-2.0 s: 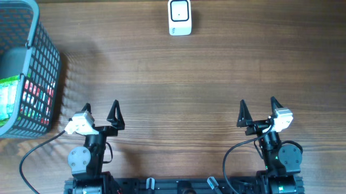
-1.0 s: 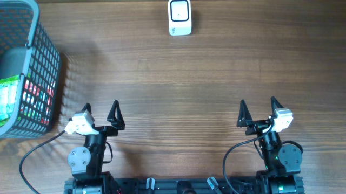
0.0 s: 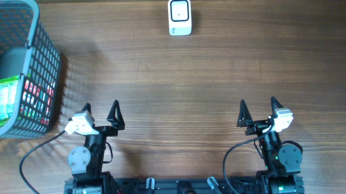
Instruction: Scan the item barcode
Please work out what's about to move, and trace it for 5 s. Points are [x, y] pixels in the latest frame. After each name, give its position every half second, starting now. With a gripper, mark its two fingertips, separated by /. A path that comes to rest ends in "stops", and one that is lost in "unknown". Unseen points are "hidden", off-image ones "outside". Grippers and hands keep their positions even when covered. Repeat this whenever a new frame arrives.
robot's left gripper: [90, 104]/[115, 101] [90, 103]/[115, 101] [87, 101]/[115, 101] [24, 35]/[65, 22] outside outside outside outside/[10, 41] outside/[20, 55] [4, 93]/[31, 79] [11, 103]/[35, 89]

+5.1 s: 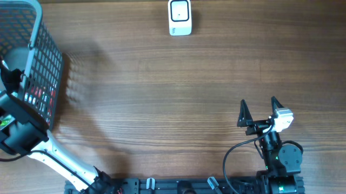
small red and white packet: [36, 92] [37, 90] [37, 89] [39, 88] [38, 87] [39, 87] [36, 84] [28, 71] [44, 53] [151, 89] [179, 101]
robot's left gripper: [10, 101]/[35, 86] [8, 86]/[31, 70] [17, 84]/[36, 69] [30, 97]/[45, 83] [21, 87]/[34, 76] [22, 95]/[41, 75] [32, 94]/[44, 81] [1, 74]/[15, 59] [41, 61]/[58, 47] [153, 90]/[170, 88] [168, 94]/[191, 96]

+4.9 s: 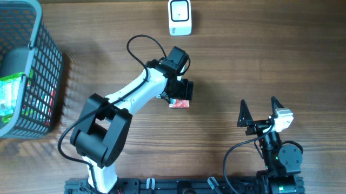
small red and white packet: [179, 101] [180, 101] [180, 99] [182, 93] [182, 93] hidden [175, 94] stops
robot's left gripper: [170, 94]/[190, 96] [168, 106]/[187, 109] [173, 113]/[175, 113] [158, 85]/[164, 84] [178, 88]/[188, 85] [200, 97]/[206, 96] [185, 96]/[193, 95] [155, 78]/[175, 78] [160, 86]/[182, 88] [167, 92]/[177, 92] [172, 94]/[172, 94]

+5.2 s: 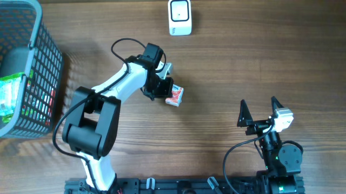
small red and white packet: [174, 95] [152, 82] [141, 83] [142, 85] [142, 85] [147, 83] [148, 82] [150, 81] [149, 83] [148, 85] [147, 87]
robot's left gripper: [170, 96]/[170, 96] [145, 80]/[145, 80] [142, 86]/[142, 86] [142, 89]/[148, 90] [145, 87]/[151, 88] [150, 85]/[150, 85] [144, 78]/[144, 78] [149, 83]/[149, 83] [157, 86]/[160, 88] [146, 74]/[160, 75] [134, 89]/[143, 87]

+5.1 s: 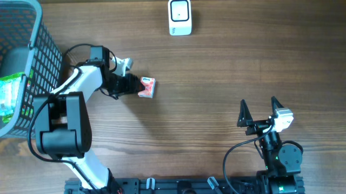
small red and white packet: [146, 87] [148, 89] [144, 86] [134, 80] [136, 85] stops
robot's left gripper: [135, 90]/[144, 89] [140, 89]/[143, 89] [131, 77]/[131, 77] [133, 88]/[133, 88] [133, 88]/[140, 92] [132, 77]/[156, 81] [126, 85]/[145, 84] [137, 90]/[140, 90] [126, 83]/[145, 83] [17, 16]/outside outside/[21, 67]

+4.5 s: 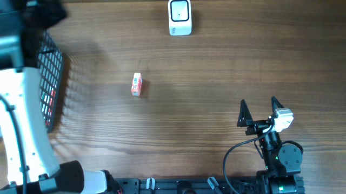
green snack bag: hidden hidden hidden [17, 98] [17, 98] [18, 97] [21, 96] [22, 95] [25, 95] [28, 95] [29, 94]
robot's left gripper: [17, 16]/outside outside/[21, 67] [11, 97]/[37, 82] [8, 106]/[32, 91] [10, 96]/[34, 80] [12, 94]/[36, 79] [11, 95]/[36, 82] [15, 97]/[35, 87] [16, 98]/[39, 87] [30, 91]/[30, 91] outside

